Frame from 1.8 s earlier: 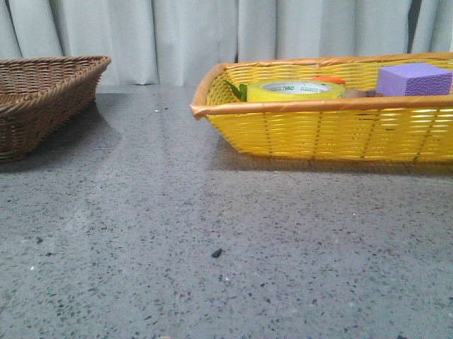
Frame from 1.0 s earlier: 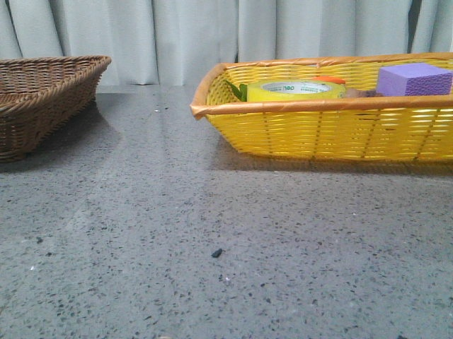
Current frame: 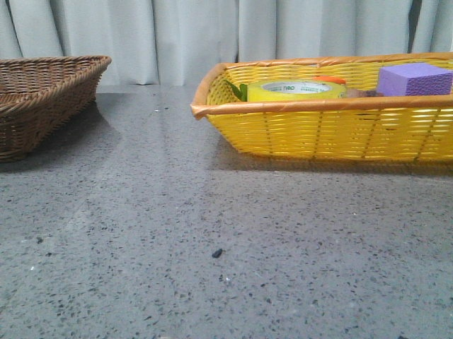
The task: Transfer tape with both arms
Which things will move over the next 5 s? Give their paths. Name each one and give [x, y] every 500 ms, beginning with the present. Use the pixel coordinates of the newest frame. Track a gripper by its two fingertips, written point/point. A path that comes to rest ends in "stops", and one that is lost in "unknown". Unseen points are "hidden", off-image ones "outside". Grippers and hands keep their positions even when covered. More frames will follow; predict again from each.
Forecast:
yellow tape roll: [296, 108] [296, 108] [296, 108] [296, 108] [296, 108] [296, 108] [296, 108] [301, 108] [310, 107] [315, 94] [201, 19]
right gripper: outside outside outside outside outside outside [250, 88]/[292, 83] [255, 98]/[289, 94] [263, 115]/[283, 112] [264, 104]/[282, 102] outside

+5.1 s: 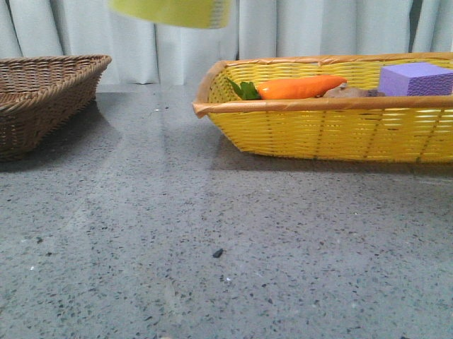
yellow tape roll: [172, 1] [142, 79] [122, 133] [118, 145] [118, 145] [118, 145] [118, 145] [118, 136] [115, 92] [65, 22] [10, 48]
left gripper: outside outside outside outside outside [126, 83]/[106, 78] [151, 136]/[127, 127] [151, 150]/[135, 140] [154, 101]/[138, 92] outside [8, 62]/[0, 55]

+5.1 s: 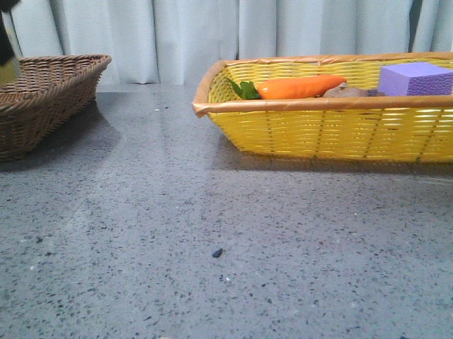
yellow tape roll: [1, 59] [1, 100] stops
left gripper: [8, 62]/[0, 55] [20, 99]/[7, 95] outside outside outside outside outside outside outside outside outside

